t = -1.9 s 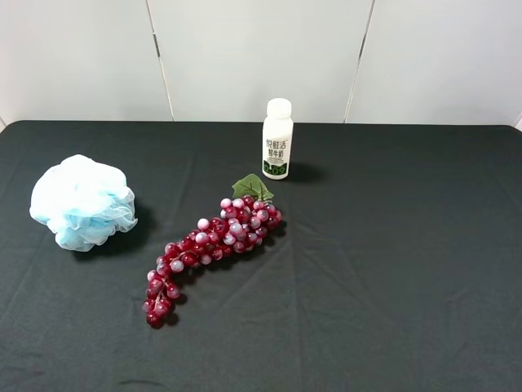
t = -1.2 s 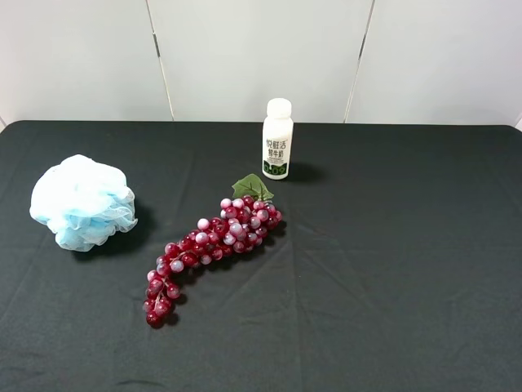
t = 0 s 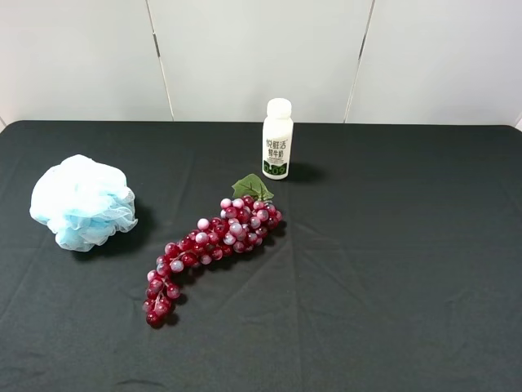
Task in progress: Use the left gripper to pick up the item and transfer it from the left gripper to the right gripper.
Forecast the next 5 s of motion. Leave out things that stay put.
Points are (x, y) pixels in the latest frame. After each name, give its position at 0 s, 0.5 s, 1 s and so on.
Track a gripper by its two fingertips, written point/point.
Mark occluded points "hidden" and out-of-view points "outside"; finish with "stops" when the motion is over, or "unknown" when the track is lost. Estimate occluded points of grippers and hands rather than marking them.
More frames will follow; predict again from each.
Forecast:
light blue bath pouf: (83, 203) (83, 203) (83, 203) (83, 203) (86, 204) (98, 209) (97, 207) (92, 196) (90, 172) (117, 150) (182, 150)
left gripper: outside outside outside (45, 171)/(3, 174) (92, 187)/(23, 191) (130, 205)/(70, 208) (123, 202)/(82, 205) (115, 187)/(88, 189) (113, 156)/(91, 160) (138, 126)/(116, 133) (199, 117)/(177, 128)

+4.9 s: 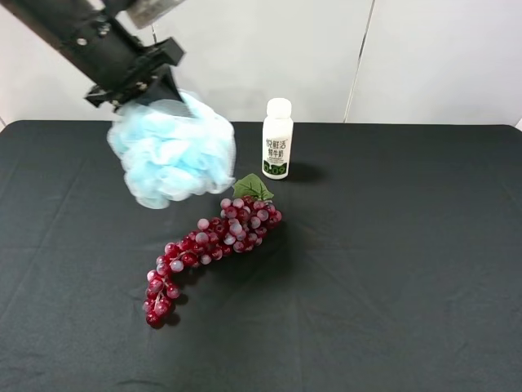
light blue bath pouf: (172, 148) (232, 162) (250, 162) (268, 162) (285, 162) (286, 159) (283, 156) (280, 155) (277, 155) (273, 159) (269, 160)
left gripper: (188, 114)/(167, 126) (252, 128)/(229, 141) (269, 125)/(246, 139) (286, 122)/(262, 137) (303, 119)/(279, 136) (309, 117)/(281, 135) (312, 115)/(278, 137) (313, 115)/(275, 139) (312, 117)/(275, 140) (323, 115)/(254, 146) (273, 99)/(194, 127)
right gripper: outside outside outside outside (360, 178)/(408, 104) (290, 191)/(325, 125) (268, 191)/(289, 146) (268, 188)/(280, 158) (272, 183)/(278, 166) stops

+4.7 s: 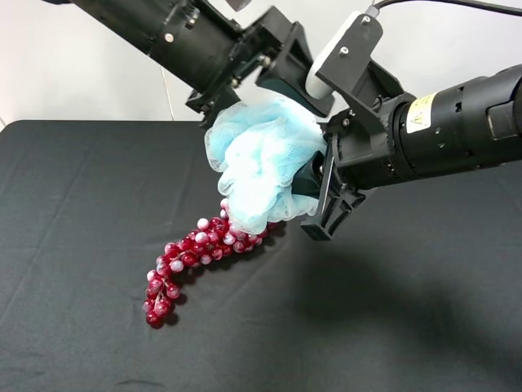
light blue bath pouf: (271, 161) (268, 160) (265, 160) (264, 162) (264, 165) (264, 165) (265, 165) (266, 165) (266, 166) (306, 149) (362, 145)
left gripper: (328, 114)/(245, 149) (230, 86)/(154, 110) (131, 59)/(63, 71) outside outside outside outside outside outside outside outside
right gripper: (272, 185)/(278, 169) (272, 184)/(278, 168) (272, 183)/(278, 168) (273, 185)/(279, 170) (274, 187)/(280, 171) (274, 187)/(280, 171) (274, 187)/(280, 172) (274, 188)/(280, 173) (274, 189)/(280, 174) (314, 176)/(322, 164) (370, 172)/(380, 163)

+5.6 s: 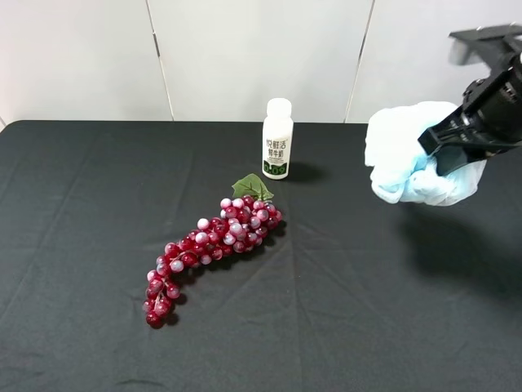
light blue bath pouf: (424, 154) (403, 180) (388, 190) (385, 202) (381, 204) (376, 204) stops
right gripper: (433, 178)/(443, 172) (414, 200)/(424, 195) (400, 208)/(410, 203) (388, 221)/(418, 210) (383, 219)/(431, 204) (387, 192)/(443, 179) (421, 128)/(488, 117) outside outside outside outside

